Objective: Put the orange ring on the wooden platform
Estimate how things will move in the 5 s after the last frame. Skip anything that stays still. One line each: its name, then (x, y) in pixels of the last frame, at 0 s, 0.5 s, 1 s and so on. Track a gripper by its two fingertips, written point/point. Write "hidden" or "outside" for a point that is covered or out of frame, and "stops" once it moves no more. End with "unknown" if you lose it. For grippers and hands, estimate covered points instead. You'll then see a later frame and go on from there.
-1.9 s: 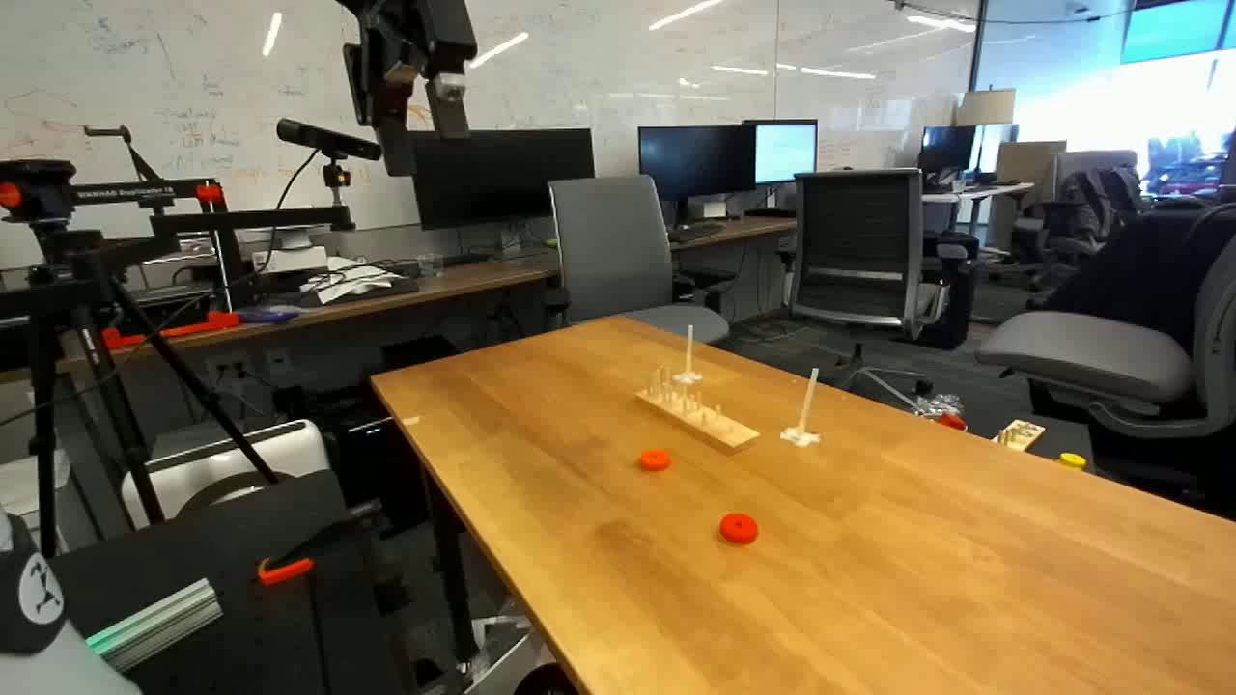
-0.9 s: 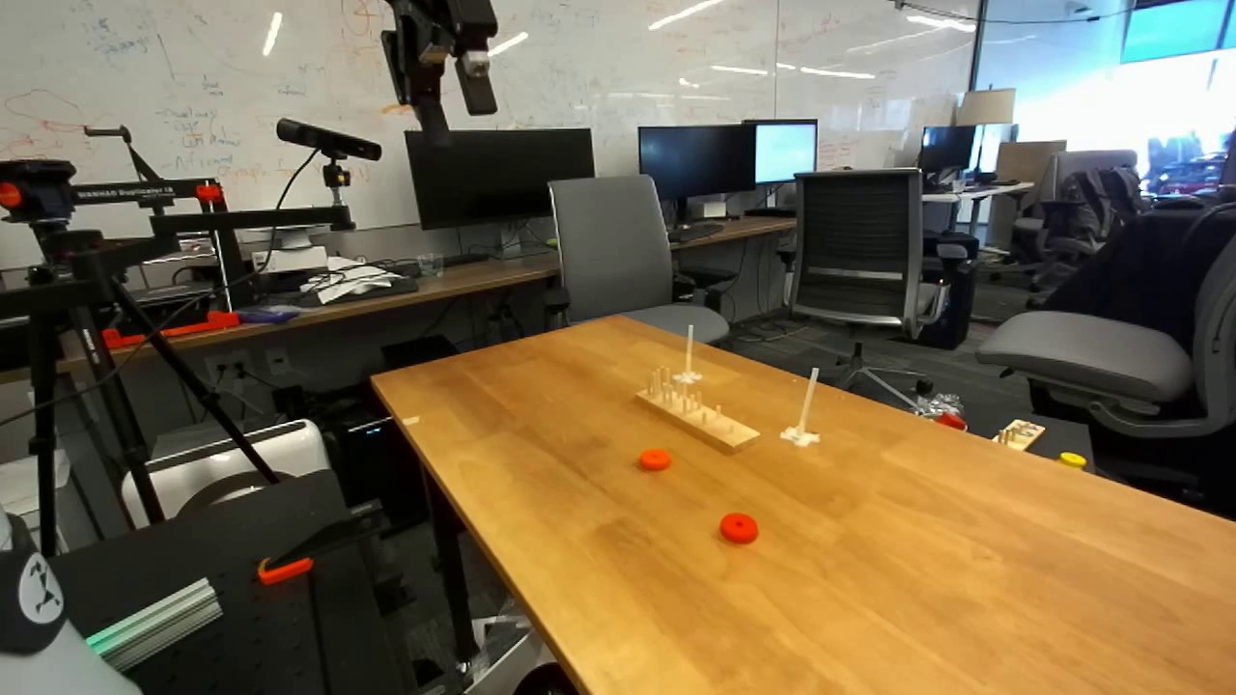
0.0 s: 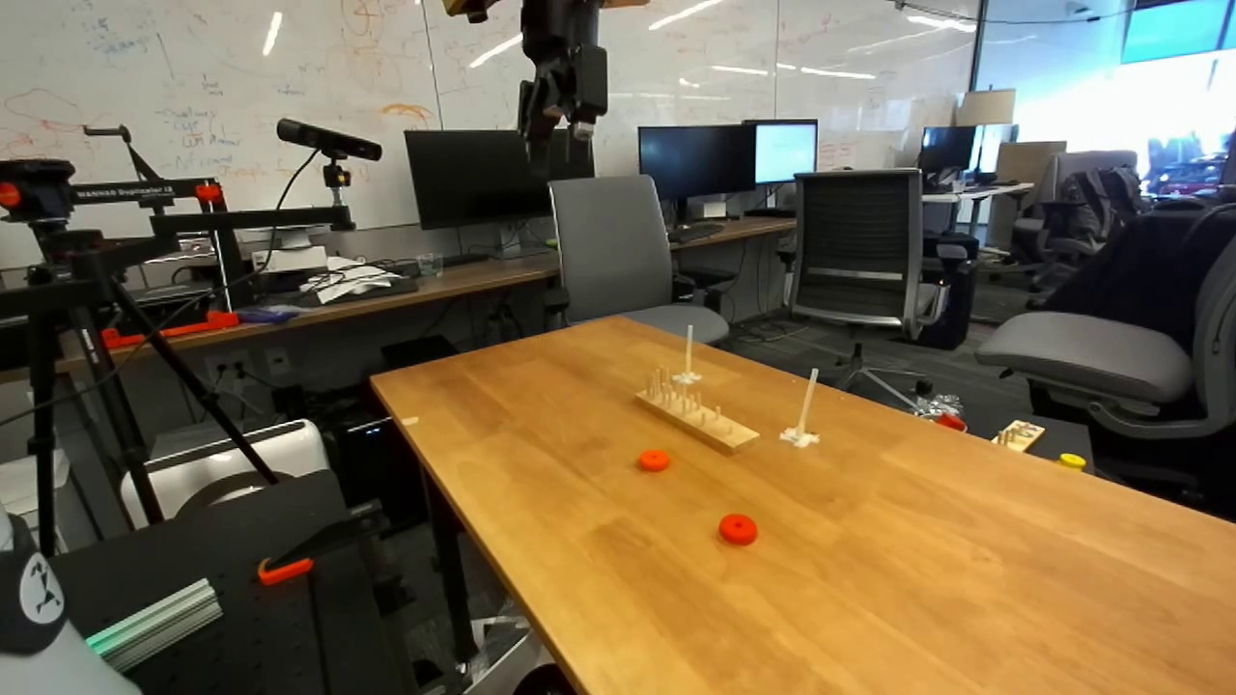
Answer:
gripper: (579, 166)/(541, 177) (574, 176)/(537, 186) (615, 243)/(579, 242) (663, 313)/(629, 305) (682, 354)/(649, 343) (676, 375)/(645, 361) (678, 438)/(654, 413) (683, 475)/(661, 448) (683, 478)/(660, 449) (675, 490)/(649, 458) (666, 494)/(637, 460)

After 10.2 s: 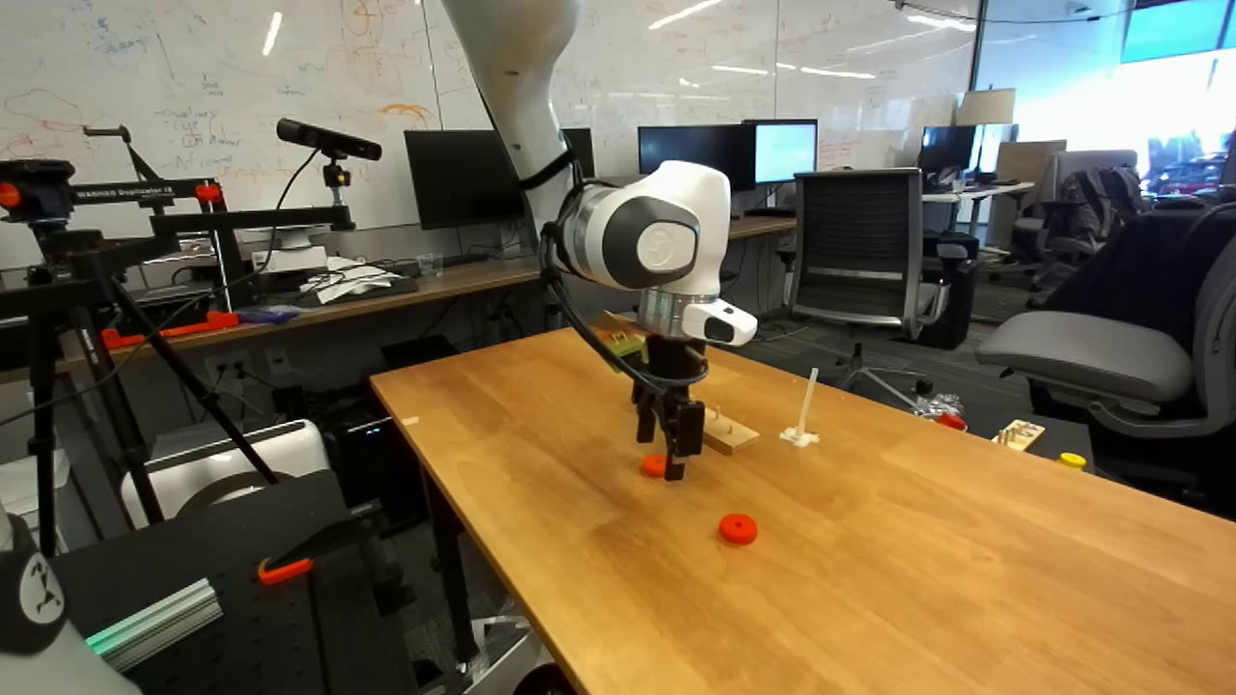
orange ring: (655, 465) (655, 465) (655, 465) (659, 453) (665, 417) (672, 381) (681, 364) (694, 377) (698, 386) (699, 396) (700, 406)
gripper: (672, 478)/(644, 444) (668, 487)/(641, 452) (664, 480)/(649, 460) (662, 477)/(650, 461) (670, 446)/(657, 431) (678, 389)/(666, 378) (688, 371)/(678, 361) (701, 388)/(692, 379) (704, 396)/(695, 387) (705, 407)/(696, 398) (705, 417)/(696, 408)

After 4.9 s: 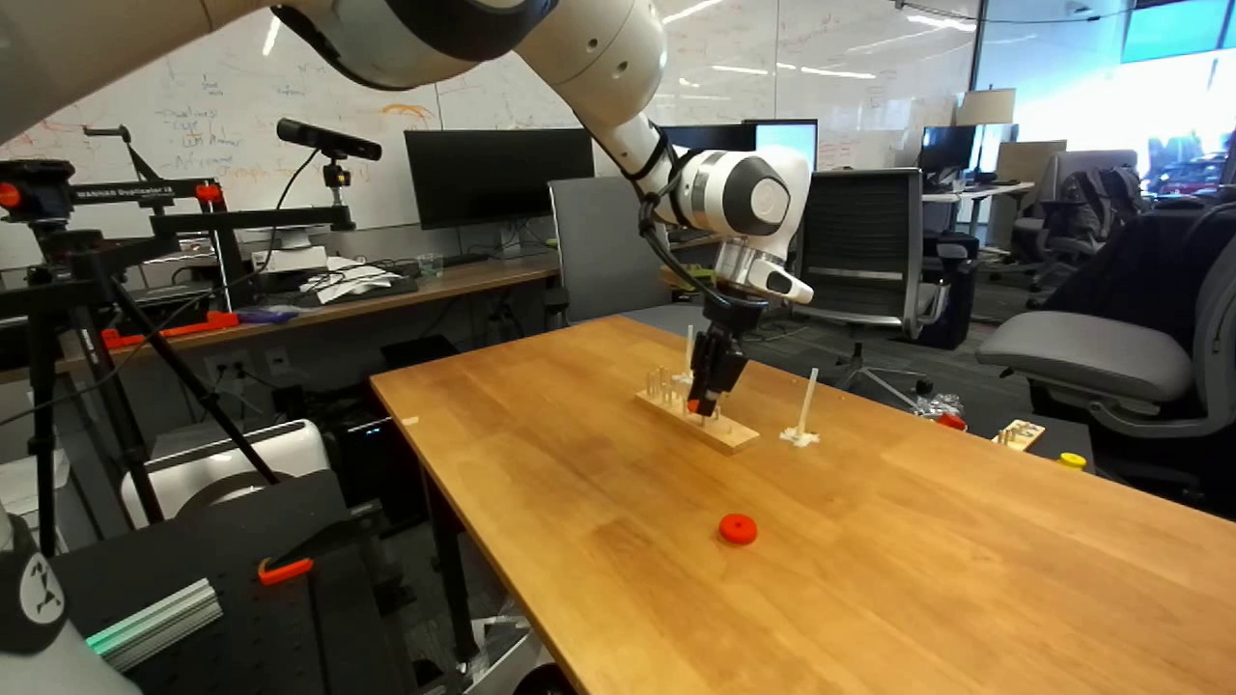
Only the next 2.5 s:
gripper: (705, 416)/(696, 407) (708, 417)/(700, 408) (710, 424)/(700, 414) (722, 408)/(703, 390) (744, 372)/(724, 353) (736, 353)/(717, 334)

